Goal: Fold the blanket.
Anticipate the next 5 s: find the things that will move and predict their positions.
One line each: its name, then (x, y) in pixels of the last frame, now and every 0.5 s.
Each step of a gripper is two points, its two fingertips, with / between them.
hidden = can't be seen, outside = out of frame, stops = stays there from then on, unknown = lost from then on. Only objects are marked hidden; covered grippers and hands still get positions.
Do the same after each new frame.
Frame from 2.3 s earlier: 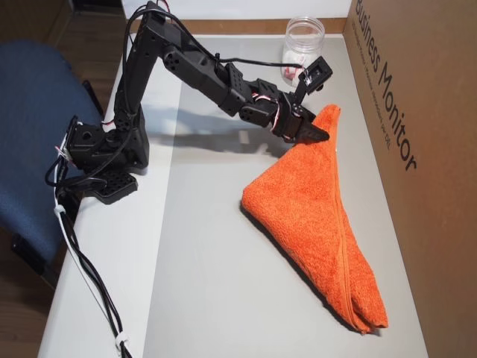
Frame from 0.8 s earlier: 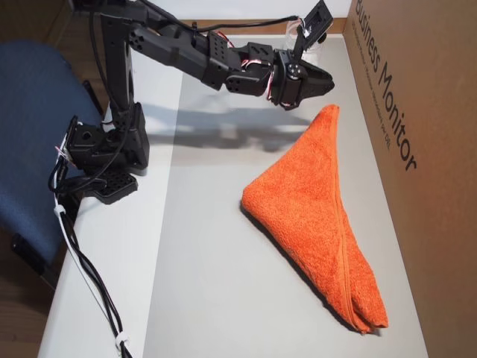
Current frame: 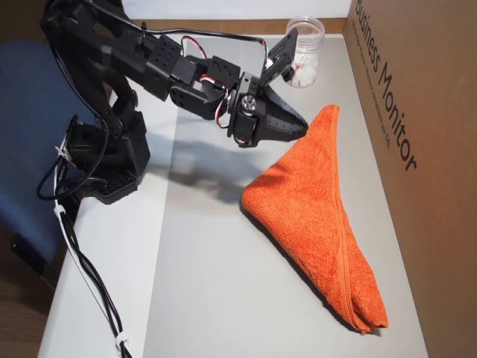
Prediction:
orange towel: (316, 224) (316, 224) (316, 224) (316, 224) (316, 224) (318, 216) (319, 209) (319, 197) (319, 191) stops
black gripper: (306, 133)/(308, 128) (273, 212)/(279, 207) (280, 252)/(286, 247) (297, 282)/(302, 276) (312, 305)/(316, 299) (319, 282)/(323, 276) (321, 265)/(325, 260) (322, 251)/(326, 246) (324, 243)/(328, 238) (314, 239)/(318, 233) (311, 197)/(313, 191)

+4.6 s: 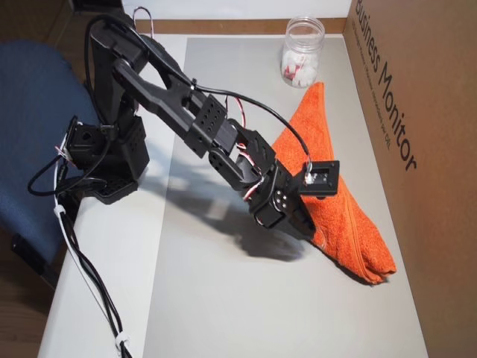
black gripper: (312, 238)/(315, 232) (311, 186)/(313, 181) (311, 205)/(314, 200) (314, 203)/(317, 199) (317, 187)/(320, 183) (321, 172)/(324, 167) (307, 146)/(309, 141) (283, 134)/(285, 129) (256, 132)/(258, 128) (237, 138)/(239, 134) (230, 141)/(231, 137)

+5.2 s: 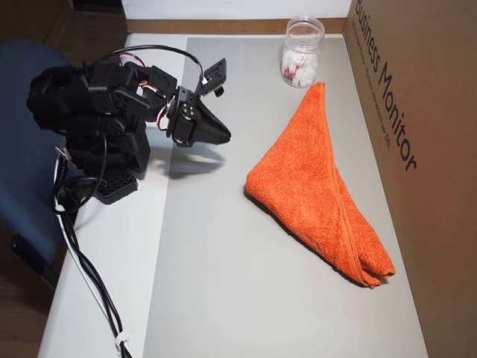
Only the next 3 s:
black gripper: (229, 140)/(230, 136) (222, 145)/(224, 140) (211, 154)/(213, 150) (199, 164)/(202, 160) (193, 168)/(196, 164) stops

